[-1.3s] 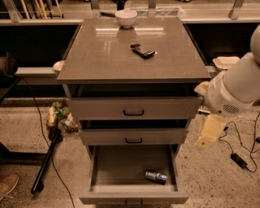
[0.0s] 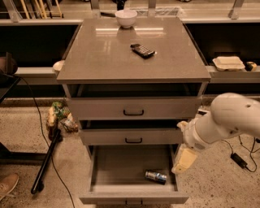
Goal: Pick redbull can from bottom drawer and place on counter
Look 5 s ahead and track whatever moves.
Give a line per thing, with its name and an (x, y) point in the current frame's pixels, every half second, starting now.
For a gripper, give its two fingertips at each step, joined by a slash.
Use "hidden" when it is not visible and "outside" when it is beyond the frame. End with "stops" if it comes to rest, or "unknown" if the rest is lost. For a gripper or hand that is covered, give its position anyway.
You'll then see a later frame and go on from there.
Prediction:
robot gripper with yellow fingers: (174, 172)/(178, 125) (169, 176)/(172, 133) (163, 180)/(166, 142) (162, 181)/(165, 144) (160, 183)/(163, 148) (158, 185)/(162, 153) (158, 186)/(161, 156) (156, 187)/(160, 158) (154, 188)/(159, 160) (153, 188)/(158, 161) (152, 186)/(157, 164)

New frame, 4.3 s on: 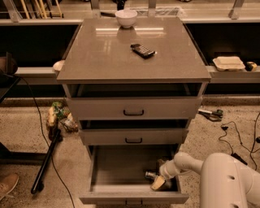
blue and silver Red Bull can: (156, 177) (156, 177) (156, 177) (156, 178) (155, 180) (155, 182) (158, 180) (160, 175) (159, 173) (159, 169) (159, 166)
robot gripper with yellow fingers: (153, 188)/(158, 161) (152, 187)/(157, 162) (152, 183)/(156, 167) (153, 182)/(154, 170) (152, 184)/(154, 173) (152, 185)/(154, 174) (155, 184)/(156, 172) (157, 179)/(158, 168) (157, 178)/(157, 166) (157, 175)/(156, 163) (157, 173)/(157, 160)

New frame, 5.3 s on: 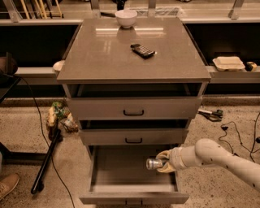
blue and silver Red Bull can: (159, 164) (160, 157) (162, 151) (162, 141) (160, 124) (157, 106) (160, 92) (164, 82) (167, 73) (167, 64) (171, 49)
robot gripper with yellow fingers: (158, 171)/(157, 157) (160, 164)/(157, 151) (163, 158)/(158, 144) (164, 148)/(158, 134) (163, 131)/(155, 117) (162, 112)/(152, 99) (164, 99)/(154, 85) (167, 89)/(158, 75) (169, 80)/(161, 67) (167, 71)/(160, 58) (170, 56)/(163, 42)

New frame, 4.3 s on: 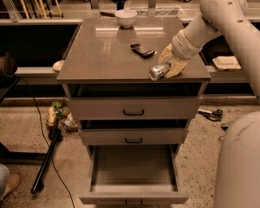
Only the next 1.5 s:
blue and silver Red Bull can: (165, 69) (170, 54) (171, 42) (166, 42)
robot gripper with yellow fingers: (166, 76)/(158, 63) (169, 61)/(162, 47) (170, 49)/(163, 35) (164, 49)/(159, 34)

